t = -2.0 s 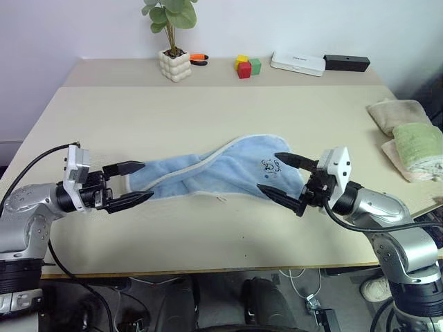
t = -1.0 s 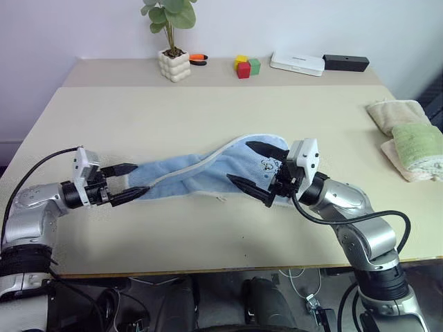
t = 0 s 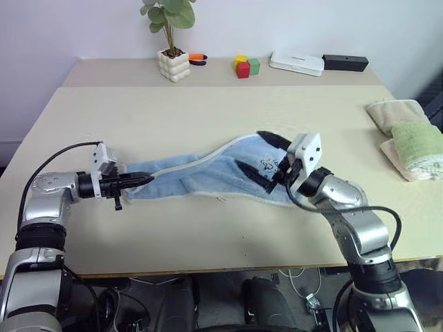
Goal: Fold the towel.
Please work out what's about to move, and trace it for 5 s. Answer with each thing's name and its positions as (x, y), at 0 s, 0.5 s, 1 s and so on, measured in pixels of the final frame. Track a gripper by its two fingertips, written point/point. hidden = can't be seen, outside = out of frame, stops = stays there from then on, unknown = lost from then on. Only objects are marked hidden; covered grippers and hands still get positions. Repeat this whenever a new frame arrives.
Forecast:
light blue towel: (223, 172) (222, 172) (221, 173) (218, 174) (220, 169) (202, 77) (208, 124) (212, 131) (211, 160) (215, 165) (208, 66)
left gripper: (152, 174)/(154, 178) (150, 179)/(153, 183) (153, 183)/(156, 187) (152, 182)/(155, 185) (147, 156)/(150, 159) (141, 90)/(143, 92) (134, 114)/(136, 118) (136, 130)/(139, 134) (127, 173)/(130, 176) (137, 164)/(139, 168) (99, 30)/(101, 34)
right gripper: (257, 131)/(235, 160) (281, 116)/(262, 125) (282, 137)/(264, 141) (272, 137)/(269, 139) (279, 127)/(277, 129) (275, 82)/(273, 84) (276, 113)/(273, 116) (275, 127)/(272, 129) (284, 168)/(281, 172) (291, 151)/(289, 154) (318, 12)/(315, 16)

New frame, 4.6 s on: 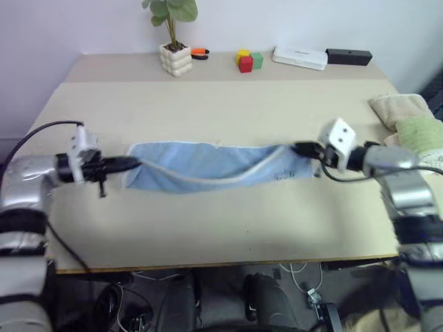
light blue towel: (216, 165) (207, 81) (206, 148) (206, 173) (212, 177) (218, 182) stops
left gripper: (140, 160)/(142, 163) (105, 52)/(108, 55) (128, 151)/(130, 155) (114, 199)/(117, 203) (126, 184)/(129, 188) (139, 170)/(141, 173) (143, 167)/(146, 171) (145, 165)/(147, 171) (134, 148)/(144, 169) (117, 133)/(119, 136) (190, 113)/(192, 116)
right gripper: (293, 144)/(290, 147) (310, 37)/(307, 41) (284, 145)/(281, 149) (302, 178)/(299, 183) (307, 167)/(304, 172) (312, 156)/(308, 160) (307, 153)/(302, 157) (305, 153)/(299, 159) (309, 144)/(294, 164) (299, 133)/(296, 136) (257, 145)/(255, 147)

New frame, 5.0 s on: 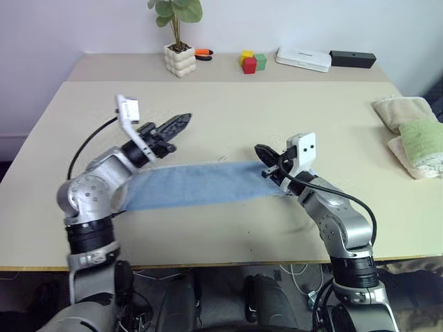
light blue towel: (218, 184) (215, 184) (212, 185) (210, 185) (210, 185) (210, 185) (210, 185) (211, 185) (230, 183) (240, 182) (248, 182)
left gripper: (190, 113)/(192, 116) (200, 165)/(201, 168) (165, 162)/(166, 165) (143, 156)/(155, 158) (147, 147)/(156, 167) (154, 156)/(153, 180) (152, 156)/(152, 180) (150, 156)/(151, 181) (150, 155)/(152, 180) (152, 154)/(154, 179) (153, 153)/(156, 178)
right gripper: (257, 145)/(255, 147) (262, 154)/(259, 156) (282, 155)/(279, 157) (301, 147)/(279, 150) (319, 166)/(315, 160) (314, 190)/(309, 181) (309, 185)/(305, 178) (306, 179)/(303, 175) (305, 174)/(303, 171) (287, 175)/(285, 172) (270, 177)/(268, 175)

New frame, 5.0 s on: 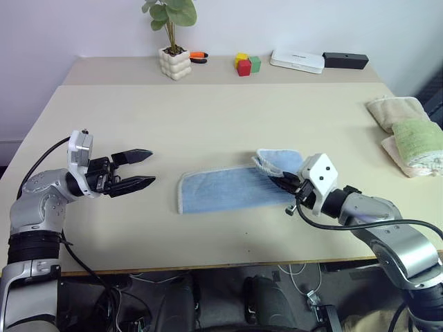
light blue towel: (248, 182) (246, 183) (245, 185) (244, 185) (244, 185) (244, 185) (245, 185) (246, 185) (251, 185) (245, 184) (231, 184)
left gripper: (153, 153)/(156, 178) (154, 153)/(157, 179) (155, 153)/(158, 180) (158, 156)/(161, 181) (159, 157)/(162, 182) (158, 169)/(163, 187) (164, 200)/(170, 205) (180, 205)/(186, 202) (194, 196)/(198, 196) (187, 191)/(190, 192) (178, 180)/(182, 182)
right gripper: (270, 177)/(268, 175) (273, 159)/(264, 162) (276, 140)/(260, 149) (271, 148)/(255, 156) (269, 158)/(248, 167) (268, 156)/(247, 171) (266, 154)/(249, 179) (265, 151)/(250, 179) (268, 149)/(252, 176) (271, 146)/(253, 173) (276, 145)/(258, 172)

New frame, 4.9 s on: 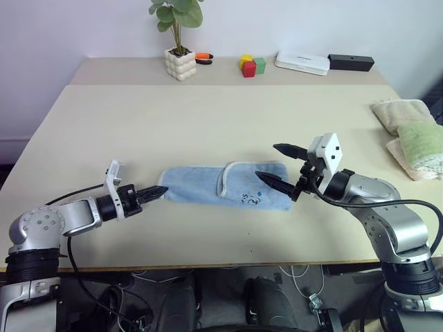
light blue towel: (227, 185) (247, 180) (261, 177) (264, 181) stops
left gripper: (165, 187)/(169, 188) (230, 154)/(233, 155) (284, 176)/(287, 178) (292, 197)/(297, 201) (291, 195)/(300, 206) (290, 192)/(304, 212) (293, 166)/(305, 190) (239, 127)/(252, 139) (238, 127)/(253, 136) (245, 130)/(255, 135) (250, 131)/(253, 131)
right gripper: (273, 145)/(255, 172) (288, 145)/(270, 170) (326, 149)/(304, 173) (343, 146)/(318, 168) (335, 144)/(311, 167) (326, 141)/(304, 165) (322, 147)/(300, 171) (286, 146)/(265, 171) (291, 156)/(273, 182) (287, 150)/(276, 166) (277, 140)/(274, 142)

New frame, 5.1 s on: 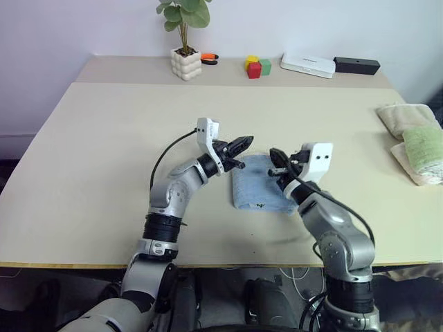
light blue towel: (265, 183) (262, 185) (260, 185) (260, 185) (259, 184) (251, 185) (284, 162) (359, 174) (363, 174) stops
left gripper: (251, 136)/(254, 138) (261, 169)/(264, 170) (248, 167)/(252, 169) (231, 158)/(236, 168) (213, 149)/(219, 168) (210, 150)/(210, 175) (206, 153)/(208, 176) (217, 149)/(221, 170) (219, 148)/(222, 169) (220, 148)/(225, 168) (206, 140)/(213, 160)
right gripper: (272, 148)/(269, 150) (278, 170)/(275, 172) (278, 169)/(276, 171) (279, 177)/(276, 174) (280, 185)/(276, 178) (261, 192)/(258, 189) (293, 167)/(291, 164) (364, 176)/(366, 174) (368, 178)/(372, 173) (380, 177)/(380, 172) (364, 122)/(328, 138)

